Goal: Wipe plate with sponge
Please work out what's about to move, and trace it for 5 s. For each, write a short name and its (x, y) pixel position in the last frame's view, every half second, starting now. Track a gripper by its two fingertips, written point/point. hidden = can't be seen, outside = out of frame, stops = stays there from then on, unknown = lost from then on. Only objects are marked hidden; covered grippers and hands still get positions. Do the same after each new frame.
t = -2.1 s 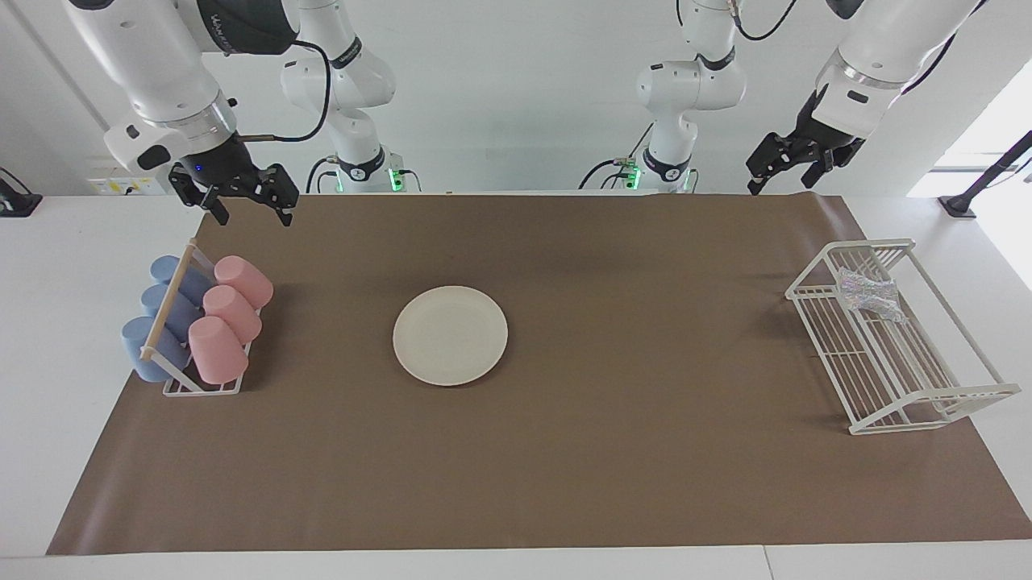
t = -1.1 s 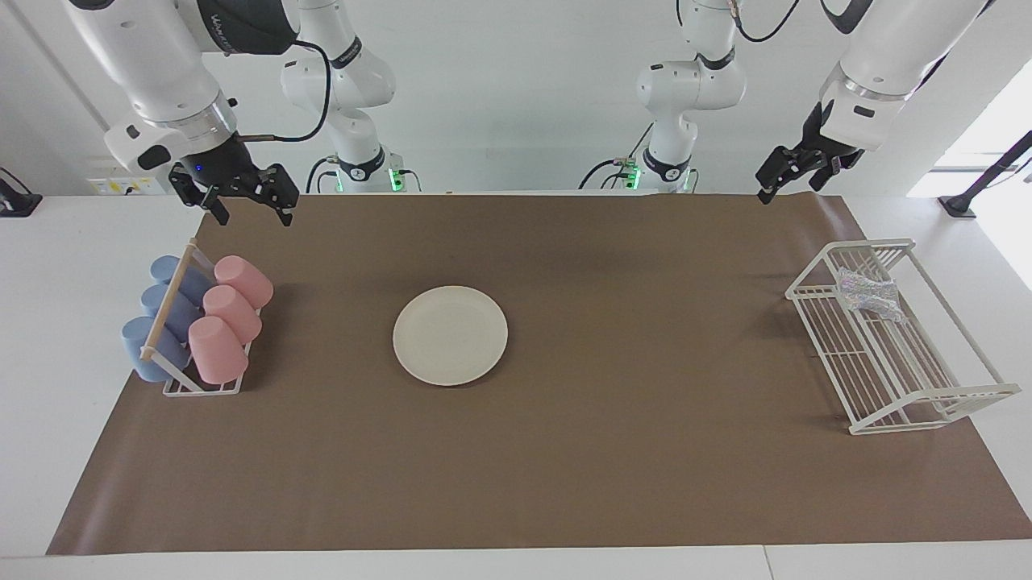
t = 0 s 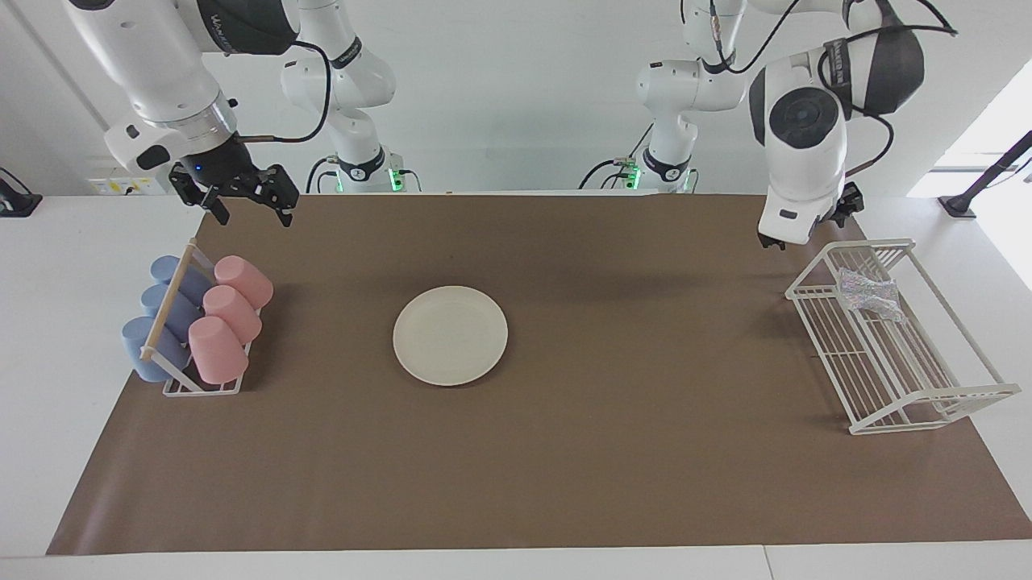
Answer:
silver mesh sponge: (869, 295) (869, 295) (870, 295) (873, 296) (872, 296) (853, 295) (793, 292) (724, 277) (644, 252) (596, 227) (570, 212)
robot's left gripper: (791, 278)/(842, 258) (813, 291)/(864, 272) (827, 297)/(875, 280) (840, 295)/(866, 285) (855, 291)/(858, 290) (837, 288)/(840, 287) (777, 277)/(779, 276) (720, 268)/(721, 268) (659, 241)/(659, 240) (611, 210)/(611, 210) (585, 191)/(585, 192)
robot's right gripper: (230, 219)/(287, 226) (232, 217)/(287, 228) (241, 213)/(291, 228) (261, 207)/(305, 229) (268, 201)/(306, 228) (268, 200)/(303, 229) (300, 194)/(323, 229) (363, 178)/(376, 219) (420, 160)/(430, 201) (451, 159)/(455, 199) (519, 163)/(526, 194)

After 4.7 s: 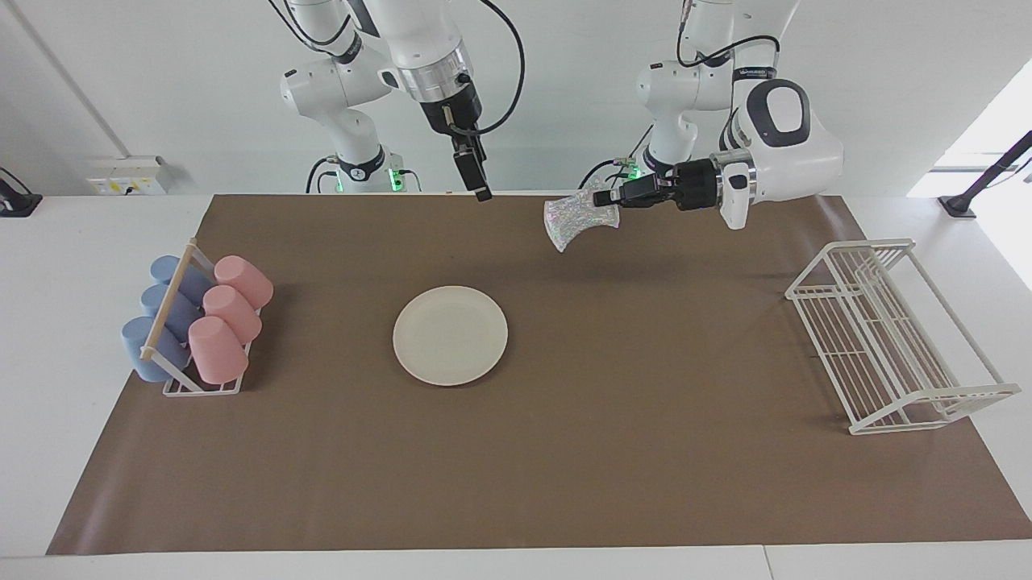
silver mesh sponge: (579, 217) (561, 206) (557, 199) (560, 195) (561, 192) (558, 192) (536, 210) (514, 239) (473, 313) (473, 318) (460, 324)
robot's left gripper: (595, 198)/(595, 198) (574, 189)/(573, 190) (575, 182)/(575, 184) (575, 177)/(575, 179) (577, 174)/(577, 176) (575, 172)/(575, 176) (586, 161)/(586, 185) (607, 184)/(623, 202) (651, 202)/(676, 212) (680, 211)/(714, 215) (713, 214)/(753, 213)
robot's right gripper: (489, 166)/(494, 200) (535, 152)/(543, 182) (538, 171)/(543, 200) (547, 185)/(550, 197) (550, 189)/(551, 191) (545, 194)/(545, 195) (524, 210)/(524, 212) (491, 282)/(491, 283) (461, 316)/(462, 318) (468, 322)/(468, 323) (443, 331)/(443, 332)

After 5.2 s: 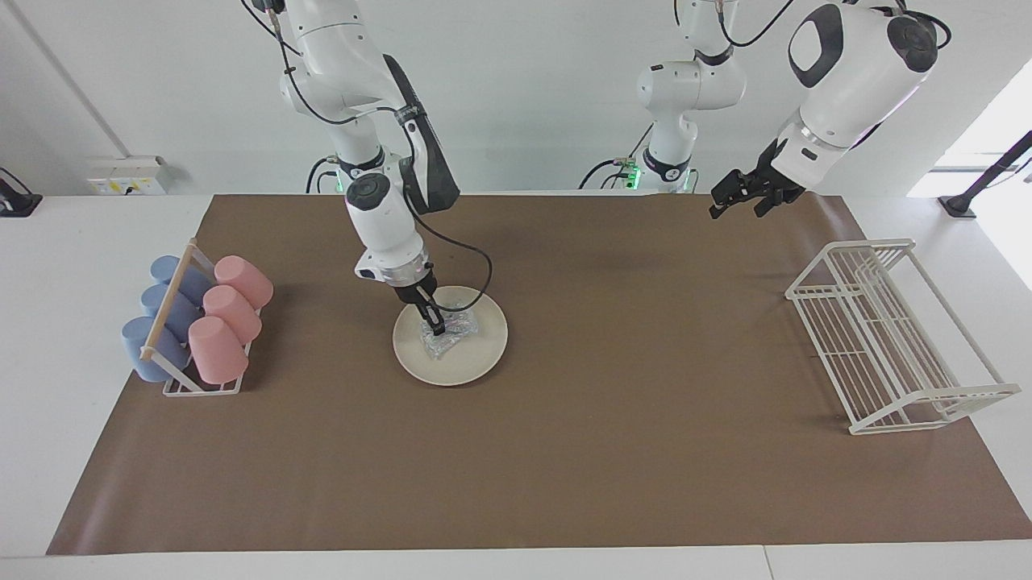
silver mesh sponge: (448, 329) (436, 332) (463, 323) (450, 331) (470, 322) (483, 304) (477, 255) (460, 187) (489, 202) (532, 226) (542, 235)
robot's left gripper: (727, 211)/(770, 208) (748, 209)/(798, 205) (755, 213)/(806, 207) (761, 218)/(812, 212) (766, 219)/(817, 212) (766, 219)/(817, 212) (765, 219)/(816, 212) (740, 215)/(778, 214) (692, 206)/(711, 212) (621, 207)/(629, 217) (591, 212)/(603, 227)
robot's right gripper: (428, 336)/(429, 337) (437, 333)/(438, 334) (476, 319)/(477, 320) (420, 341)/(421, 343) (473, 320)/(474, 321) (474, 314)/(475, 316) (455, 238)/(456, 239) (447, 180)/(447, 182) (480, 205)/(481, 207) (529, 223)/(530, 224) (532, 238)/(532, 239)

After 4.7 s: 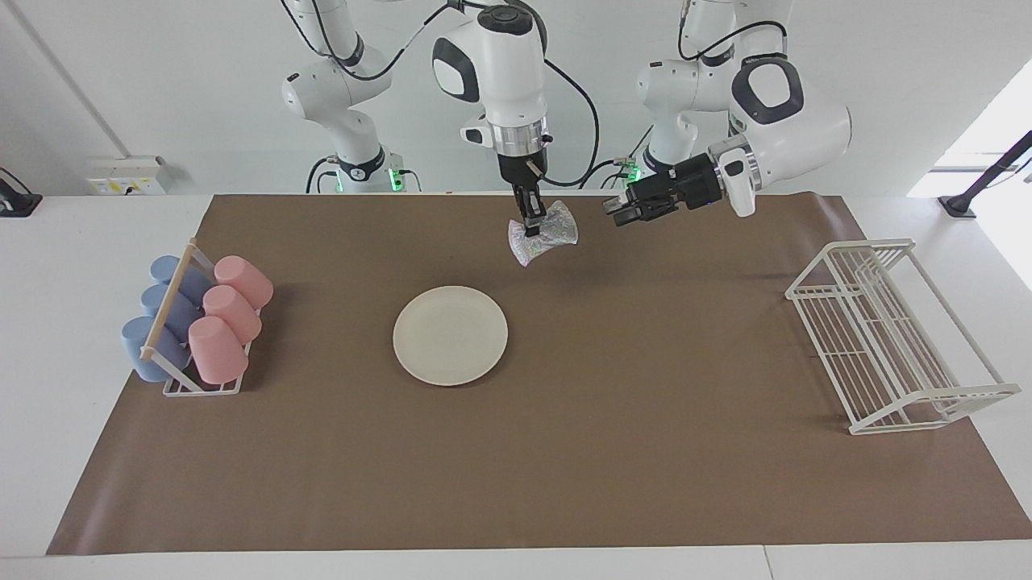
silver mesh sponge: (542, 232) (541, 237) (537, 239) (535, 240) (535, 240) (536, 242) (544, 246) (585, 246) (617, 252) (668, 250) (715, 241)
robot's left gripper: (599, 208)/(610, 222) (585, 217)/(597, 232) (561, 228)/(573, 242) (553, 235)/(561, 242) (550, 236)/(553, 238) (551, 235)/(551, 236) (561, 241)/(562, 241) (608, 238)/(608, 239) (637, 250)/(639, 250) (677, 243)/(679, 243) (748, 228)/(751, 227)
robot's right gripper: (532, 238)/(533, 239) (526, 242)/(526, 243) (526, 242)/(526, 243) (526, 242)/(527, 243) (526, 243)/(526, 244) (519, 242)/(522, 249) (449, 230)/(471, 256) (321, 238)/(371, 251) (277, 230)/(332, 229) (264, 238)/(321, 237) (273, 254)/(328, 253)

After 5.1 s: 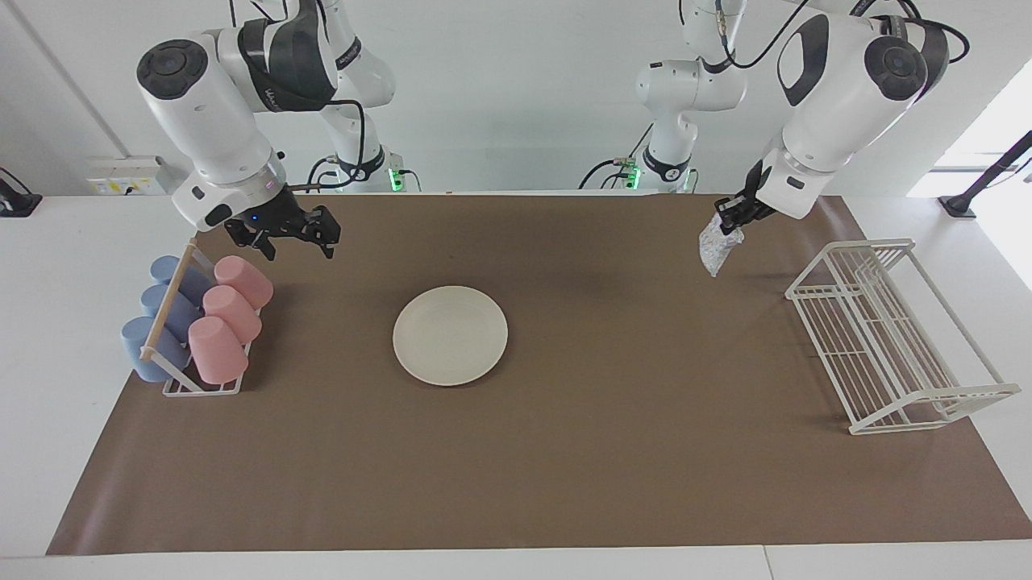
silver mesh sponge: (719, 240) (800, 240) (872, 238) (903, 250) (892, 268) (869, 284) (869, 287) (866, 293) stops
robot's left gripper: (759, 228)/(762, 227) (833, 214)/(836, 213) (874, 216)/(877, 214) (899, 238)/(902, 236) (870, 260)/(873, 258) (860, 282)/(862, 280) (858, 284)/(861, 282) (853, 290)/(856, 287) (836, 302)/(868, 272) (819, 305)/(857, 269) (792, 296)/(830, 258)
robot's right gripper: (272, 253)/(327, 251) (265, 246)/(321, 245) (252, 240)/(308, 240) (215, 230)/(273, 228) stops

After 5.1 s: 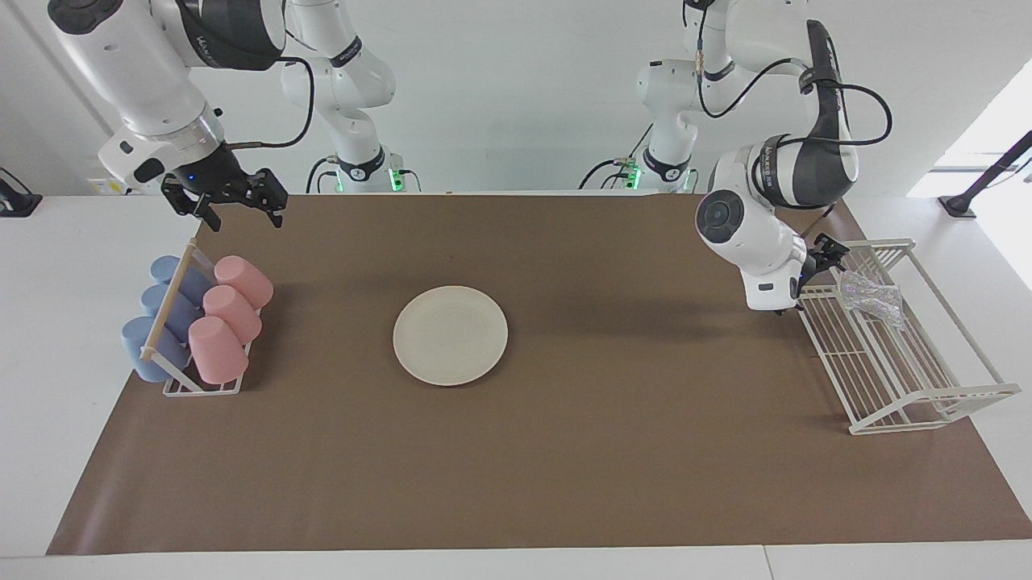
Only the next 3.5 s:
robot's left gripper: (784, 287)/(821, 248) (758, 263)/(797, 228) (748, 236)/(790, 212) (741, 194)/(788, 182) (744, 187)/(794, 183) (753, 197)/(804, 190) (752, 214)/(802, 206) (755, 217)/(803, 209)

